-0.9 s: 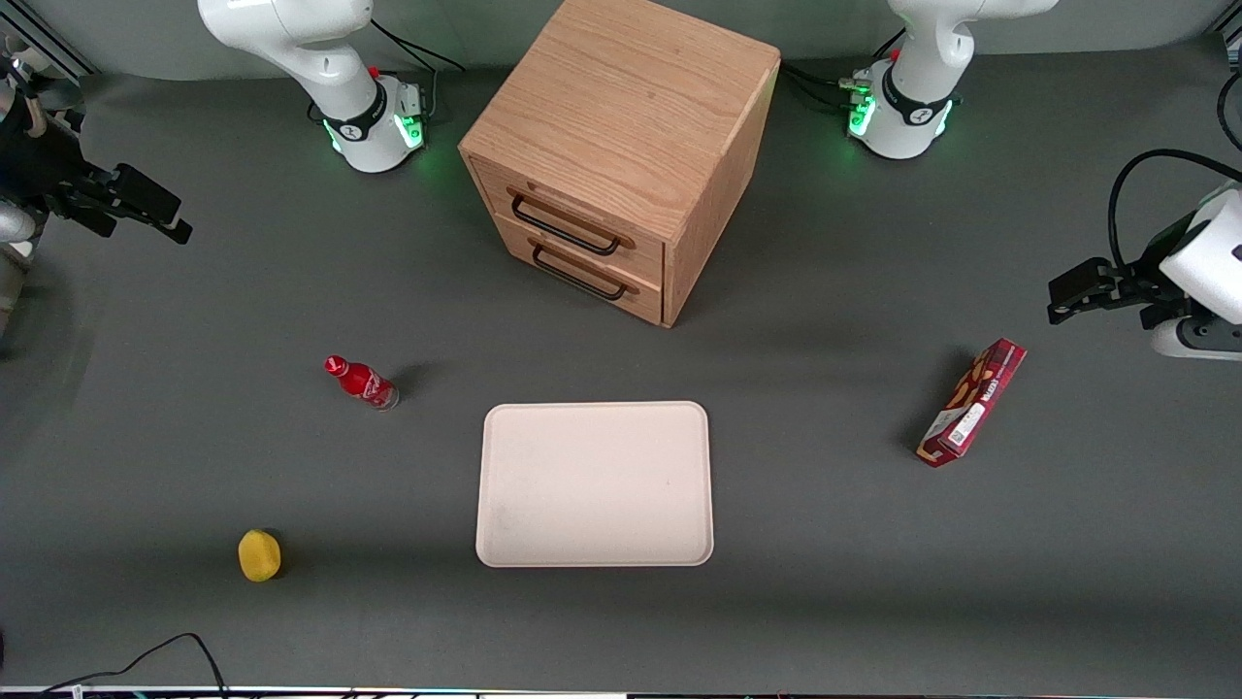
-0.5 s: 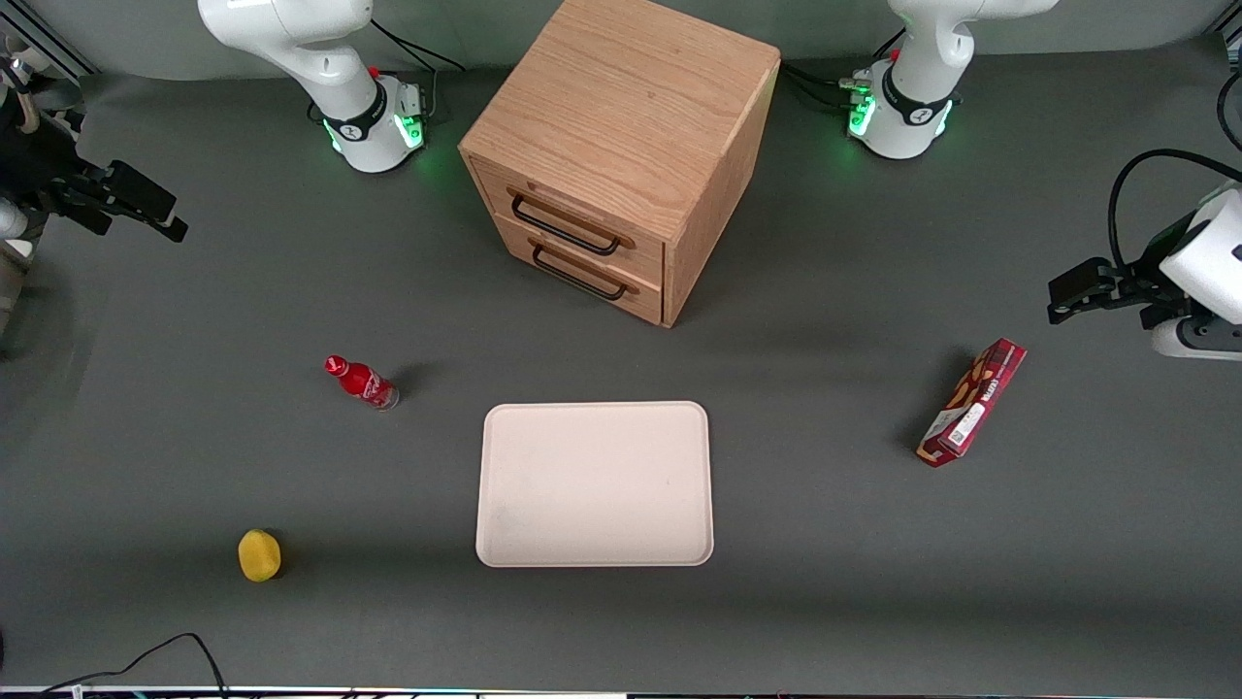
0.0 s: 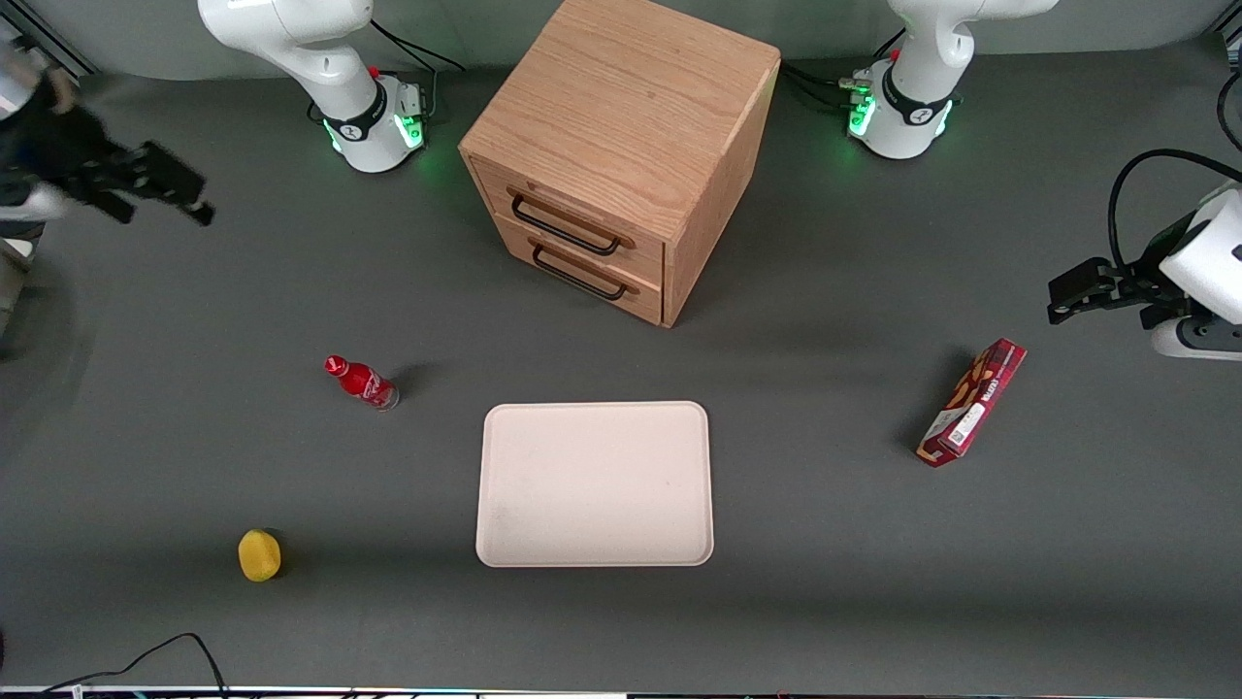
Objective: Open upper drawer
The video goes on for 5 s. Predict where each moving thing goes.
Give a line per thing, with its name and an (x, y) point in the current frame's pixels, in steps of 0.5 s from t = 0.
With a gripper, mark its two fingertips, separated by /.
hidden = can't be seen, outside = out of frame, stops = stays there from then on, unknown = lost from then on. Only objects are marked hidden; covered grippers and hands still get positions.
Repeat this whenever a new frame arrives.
wooden upper drawer with black handle: (611, 159) (611, 159) (611, 159) (611, 159) (611, 159) (597, 183) (576, 216) (556, 249) (536, 281) (530, 291) (528, 295)
gripper: (135, 218)/(208, 220) (336, 165)/(408, 134) (442, 230)/(483, 174) (501, 254)/(536, 203) (525, 266)/(560, 218) (536, 280)/(571, 234) (519, 326)/(555, 282) (483, 376)/(522, 334) (453, 412)/(493, 371) (436, 404)/(480, 358) (351, 318)/(421, 290)

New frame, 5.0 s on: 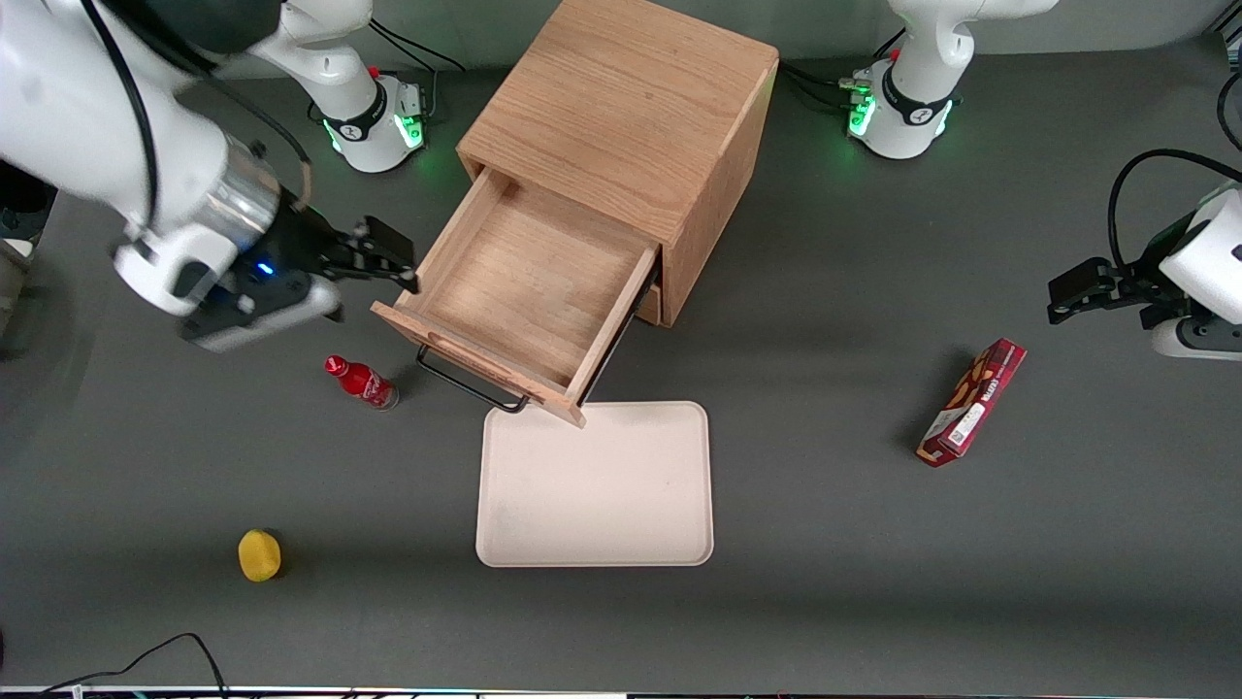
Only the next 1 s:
gripper: (341, 312)/(412, 288) (204, 229)/(280, 245) (144, 238)/(216, 244)

